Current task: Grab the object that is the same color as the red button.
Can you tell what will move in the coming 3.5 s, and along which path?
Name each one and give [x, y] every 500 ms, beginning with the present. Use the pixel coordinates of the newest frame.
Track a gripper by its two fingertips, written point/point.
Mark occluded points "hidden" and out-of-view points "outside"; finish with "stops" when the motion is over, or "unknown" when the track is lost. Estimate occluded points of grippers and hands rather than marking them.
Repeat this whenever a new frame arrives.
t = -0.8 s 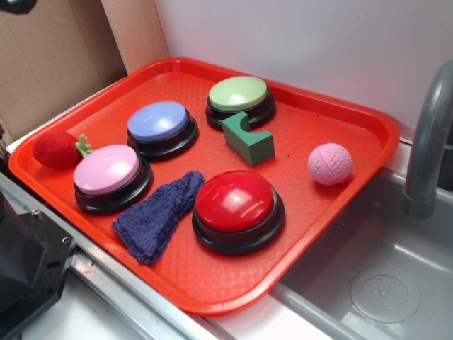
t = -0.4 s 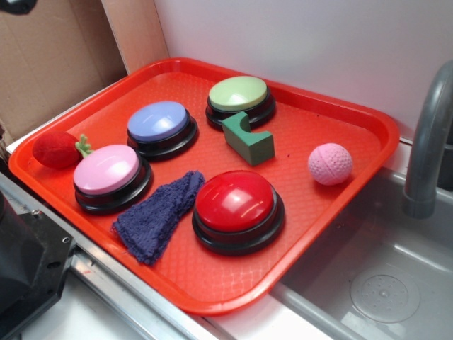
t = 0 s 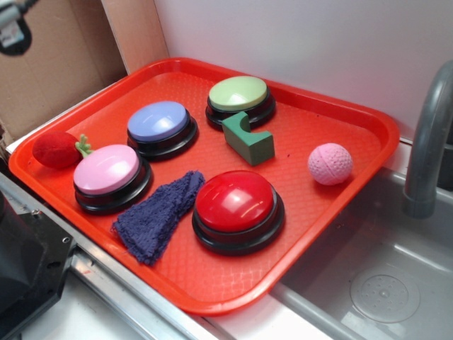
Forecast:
red plush strawberry: [60, 149] [60, 149] [60, 149] [60, 149] [55, 144] [48, 137] [58, 112] [84, 72]
robot's right gripper: [3, 27]/[23, 47] [25, 59]/[29, 90] [47, 87]/[47, 118] [71, 113]/[65, 144] [74, 135]/[68, 164] [70, 144]/[66, 168] [58, 110]/[63, 127] [104, 75]/[119, 87]

